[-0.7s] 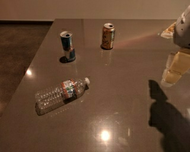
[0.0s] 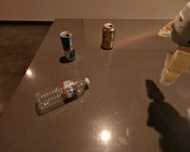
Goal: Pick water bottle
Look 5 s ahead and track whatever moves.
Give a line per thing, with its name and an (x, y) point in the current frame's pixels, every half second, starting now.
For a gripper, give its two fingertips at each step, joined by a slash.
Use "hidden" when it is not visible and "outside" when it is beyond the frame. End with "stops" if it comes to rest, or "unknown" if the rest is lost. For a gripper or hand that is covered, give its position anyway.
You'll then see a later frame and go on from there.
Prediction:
robot gripper: (164, 83)/(160, 34) (148, 83)/(140, 35) (132, 82)/(120, 36) (118, 83)/(102, 39) (109, 90)/(91, 48) (101, 98)/(82, 57) (94, 102)/(74, 63) (87, 105)/(69, 66) (81, 106)/(67, 71) (76, 102)/(67, 80) (74, 96)/(69, 82)

